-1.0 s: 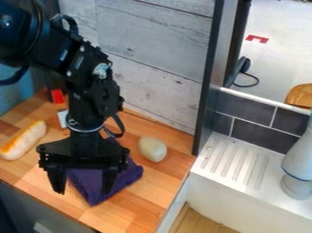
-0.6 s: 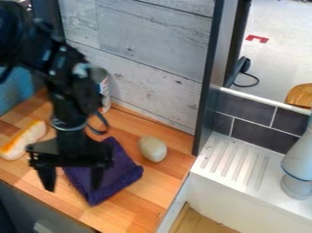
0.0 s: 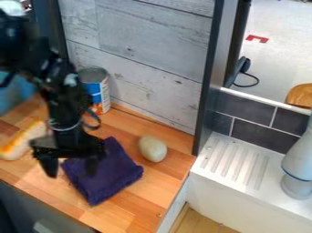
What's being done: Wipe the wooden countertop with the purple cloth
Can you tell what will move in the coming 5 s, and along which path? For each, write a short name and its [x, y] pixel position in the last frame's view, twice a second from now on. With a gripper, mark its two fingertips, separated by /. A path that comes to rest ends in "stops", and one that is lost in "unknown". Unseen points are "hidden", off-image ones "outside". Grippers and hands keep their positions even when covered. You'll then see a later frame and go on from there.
purple cloth: [101, 171] [101, 170] [101, 169] [95, 160] [102, 145] [110, 135] [101, 146] [94, 156] [93, 159] [99, 167] [111, 180]
black robot gripper: [53, 177]/[90, 175] [86, 167]/[122, 168] [90, 170]/[124, 171] [86, 164]/[118, 164] [94, 151]/[124, 150] [102, 141]/[130, 140] [93, 152]/[122, 151] [85, 161]/[116, 160] [84, 165]/[115, 164] [90, 172]/[122, 172] [102, 184]/[135, 185]

